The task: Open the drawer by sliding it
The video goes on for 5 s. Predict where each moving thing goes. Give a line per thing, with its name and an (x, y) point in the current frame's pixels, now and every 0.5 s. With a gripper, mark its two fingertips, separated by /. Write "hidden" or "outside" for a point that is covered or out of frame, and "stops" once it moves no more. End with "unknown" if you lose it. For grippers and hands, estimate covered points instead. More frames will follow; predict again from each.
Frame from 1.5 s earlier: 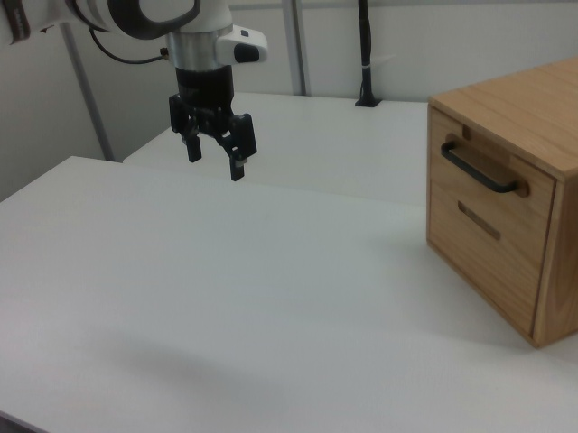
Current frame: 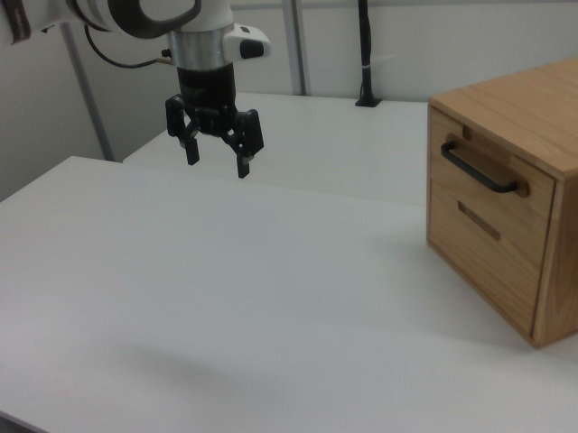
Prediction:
wooden drawer with black handle: (533, 176) (533, 176) (533, 176) (533, 176) (533, 176) (533, 176) (528, 178) (496, 189) (464, 201) (445, 208) (436, 211)
gripper: (244, 176)/(198, 164) (285, 160)/(231, 168) (385, 128)/(339, 162) (459, 138)/(423, 179) (466, 148)/(447, 180) (479, 165)/(464, 192) (477, 165)/(473, 174) (456, 173)/(451, 181) (394, 192)/(388, 201) (340, 213)/(333, 220) (313, 201)/(279, 225)

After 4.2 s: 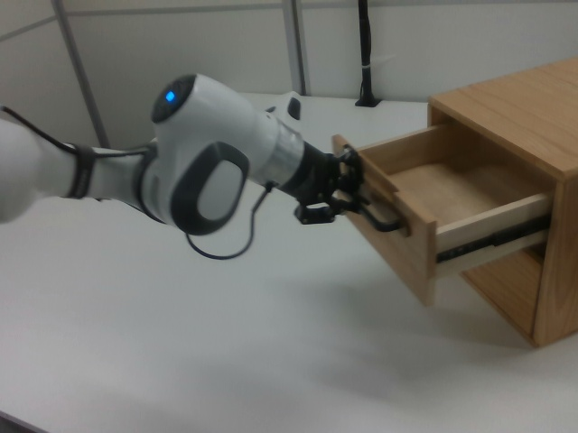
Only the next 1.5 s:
wooden drawer with black handle: (451, 206) (441, 209) (432, 212) (427, 214)
gripper: (365, 202)/(359, 210) (330, 207)/(320, 218) (266, 186)/(214, 205) (179, 185)/(141, 177)

